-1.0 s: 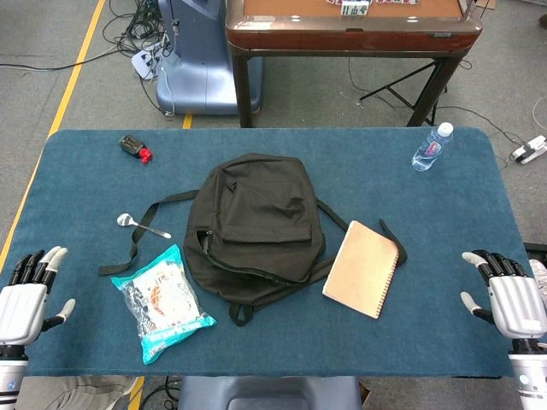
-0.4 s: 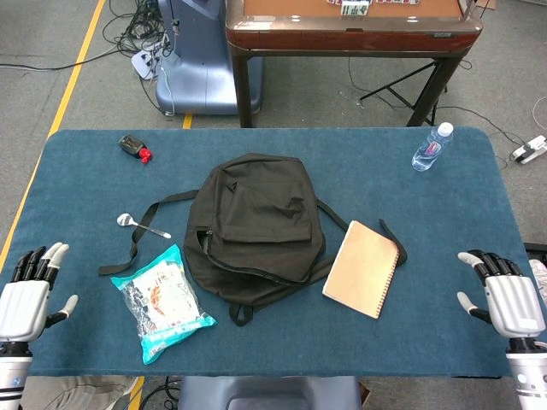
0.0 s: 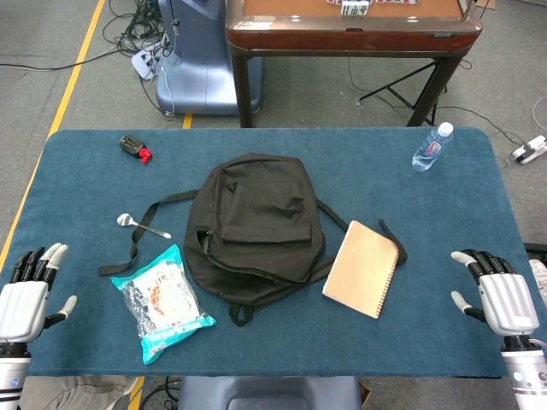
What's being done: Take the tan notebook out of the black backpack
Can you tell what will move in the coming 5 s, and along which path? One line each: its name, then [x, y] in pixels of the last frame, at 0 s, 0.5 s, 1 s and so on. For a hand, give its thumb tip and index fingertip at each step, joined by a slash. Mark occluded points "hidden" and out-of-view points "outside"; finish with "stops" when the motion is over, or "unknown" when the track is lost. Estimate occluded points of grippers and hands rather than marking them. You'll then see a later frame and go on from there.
left robot hand: [75, 297]/[67, 246] [81, 297]/[74, 245] [92, 297]/[89, 246] [95, 298]/[94, 247] [105, 290]/[106, 239] [160, 279]/[171, 246] [221, 273]/[237, 251] [236, 267]/[254, 241] [238, 265]/[254, 236] [243, 264]/[264, 234] [249, 261]/[265, 231]
right robot hand: [453, 293]/[452, 254] [409, 290]/[401, 253] [332, 288]/[311, 252] [285, 280]/[266, 251] [269, 251]/[263, 228] [274, 219]/[275, 195] [280, 207]/[283, 184] [283, 208]/[287, 186] [287, 209]/[290, 186] stops

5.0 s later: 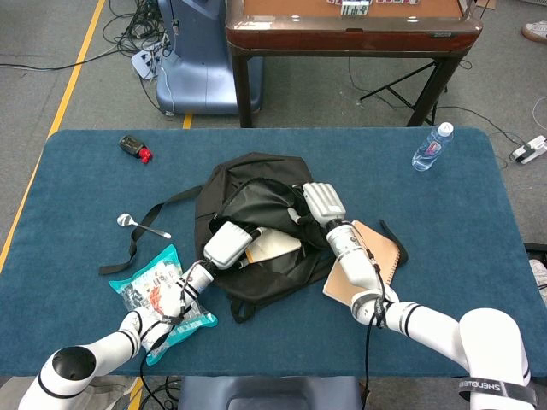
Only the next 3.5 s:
tan notebook with yellow spine: [269, 242] [272, 238] [268, 232] [262, 239] [232, 231] [198, 204] [194, 196] [212, 226]
left robot hand: [249, 261]/[265, 231] [257, 255]/[268, 231] [260, 242]/[266, 226] [248, 243]/[254, 231] [210, 226]/[217, 218] [174, 202]/[180, 192] [177, 193]/[182, 183] [201, 234]/[207, 222]
right robot hand: [290, 209]/[294, 186] [291, 206]/[297, 183] [297, 202]/[303, 179] [297, 206]/[303, 183] [291, 216]/[297, 193] [272, 260]/[256, 219] [286, 278]/[263, 229] [330, 253]/[316, 200]

